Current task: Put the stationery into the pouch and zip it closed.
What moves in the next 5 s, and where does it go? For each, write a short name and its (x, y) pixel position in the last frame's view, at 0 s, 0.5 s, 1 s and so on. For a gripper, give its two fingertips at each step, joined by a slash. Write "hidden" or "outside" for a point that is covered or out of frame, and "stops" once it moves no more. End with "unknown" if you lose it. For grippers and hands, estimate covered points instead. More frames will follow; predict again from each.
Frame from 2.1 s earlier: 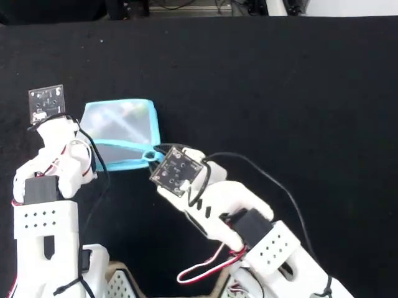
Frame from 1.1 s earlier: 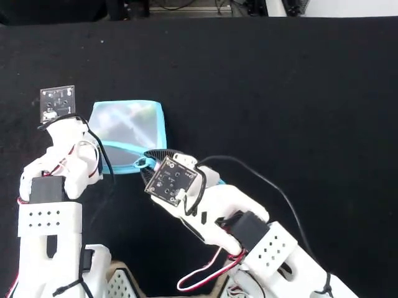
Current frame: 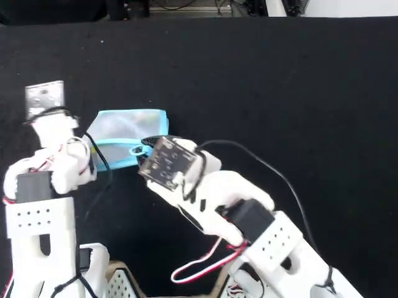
blue-trimmed mesh zipper pouch: (124, 137) (100, 132) (95, 126) (94, 121) (93, 116) (93, 109) (92, 104) (89, 106) (98, 101) (146, 107) (165, 111)
left gripper: (88, 145)/(94, 146) (60, 129)/(66, 128) (55, 129)/(69, 126) (56, 132)/(79, 129) (56, 136)/(89, 131) (60, 130)/(93, 122) (69, 127)/(104, 121) (93, 144)/(140, 151) (81, 133)/(126, 134) (71, 138)/(117, 133) (60, 136)/(105, 128)
right gripper: (137, 147)/(141, 140) (123, 129)/(128, 122) (123, 120)/(127, 113) (126, 113)/(131, 106) (129, 107)/(134, 99) (126, 109)/(131, 101) (122, 112)/(127, 104) (122, 112)/(126, 104) (123, 110)/(127, 102) (126, 102)/(131, 93) (127, 98)/(133, 90)

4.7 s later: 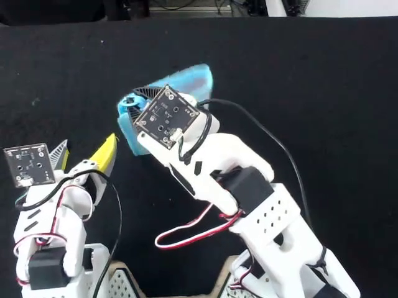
blue-trimmed mesh zipper pouch: (165, 109) (165, 113) (164, 116) (167, 116) (167, 114) (165, 114) (163, 113) (161, 113) (159, 112) (157, 115) (157, 115)
left gripper: (67, 140)/(114, 133) (56, 133)/(100, 125) (44, 126)/(86, 117) (81, 125)/(120, 120) (88, 136)/(130, 136) (96, 131)/(137, 136) (104, 126)/(144, 137) (111, 125)/(144, 136) (116, 129)/(135, 133) (109, 135)/(113, 136) (89, 132)/(128, 139)

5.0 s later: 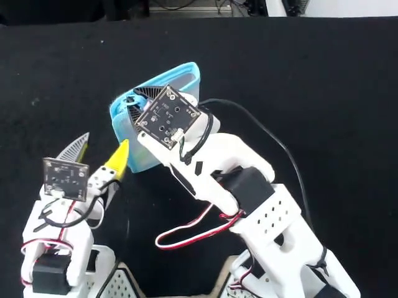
blue-trimmed mesh zipper pouch: (157, 115) (158, 113) (159, 111) (160, 111) (160, 115) (160, 119) (159, 122) (155, 124) (155, 122) (154, 119) (158, 120)
left gripper: (89, 132)/(128, 139) (101, 123)/(133, 134) (113, 114)/(138, 128) (124, 109)/(142, 125) (126, 121)/(142, 134) (128, 133)/(141, 142) (129, 138)/(143, 145) (129, 133)/(148, 140) (133, 138)/(147, 143) (136, 143)/(146, 147) (140, 144)/(148, 150)
right gripper: (127, 98)/(133, 89) (128, 97)/(134, 89) (128, 97)/(135, 89) (131, 99)/(138, 91) (141, 112)/(148, 104) (151, 125)/(158, 118) (157, 133)/(164, 126) (157, 132)/(164, 126) (167, 129)/(174, 123) (176, 125)/(184, 119) (189, 119)/(197, 112)

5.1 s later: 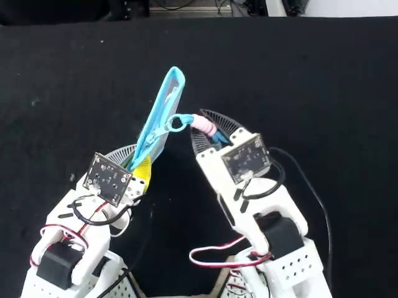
right gripper: (192, 117)/(200, 110) (199, 109)/(207, 104) (180, 133)/(199, 115) (168, 134)/(188, 112) (164, 134)/(185, 113) (164, 132)/(182, 114) (155, 140)/(172, 119) (149, 148)/(167, 127) (153, 138)/(171, 118) (160, 131)/(173, 116) (167, 126)/(173, 119)

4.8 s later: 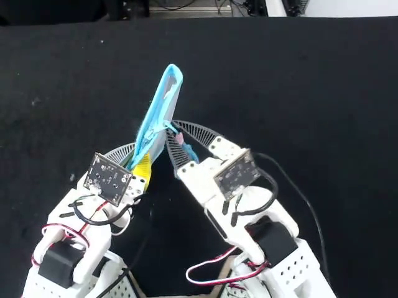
blue-trimmed mesh zipper pouch: (157, 118) (158, 119) (159, 120) (161, 121) (166, 123) (169, 125) (169, 125) (169, 125) (170, 125) (172, 126) (174, 128)
left gripper: (141, 143)/(148, 149) (142, 143)/(149, 149) (144, 144)/(150, 150) (146, 145)/(152, 151) (150, 148)/(156, 154) (152, 150)/(159, 156) (153, 150)/(159, 156) (153, 150)/(159, 156) (154, 151)/(160, 157) stops
right gripper: (166, 127)/(171, 120) (170, 123)/(176, 116) (174, 117)/(182, 111) (181, 110)/(188, 105) (188, 109)/(195, 103) (192, 108)/(199, 101) (192, 108)/(199, 102) (192, 109)/(199, 102) (196, 106)/(204, 100) (200, 105)/(209, 98) (207, 103)/(216, 96)

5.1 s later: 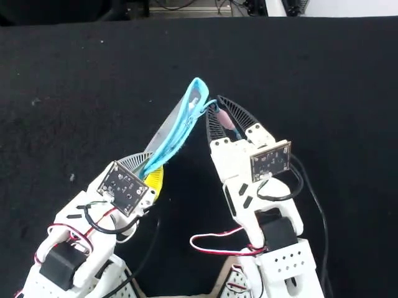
right gripper: (208, 102)/(218, 96) (208, 102)/(218, 96) (214, 100)/(222, 94) (218, 97)/(227, 92) (222, 95)/(230, 91) (226, 94)/(234, 91) (228, 92)/(237, 89) (230, 90)/(238, 87) (231, 88)/(239, 85) stops

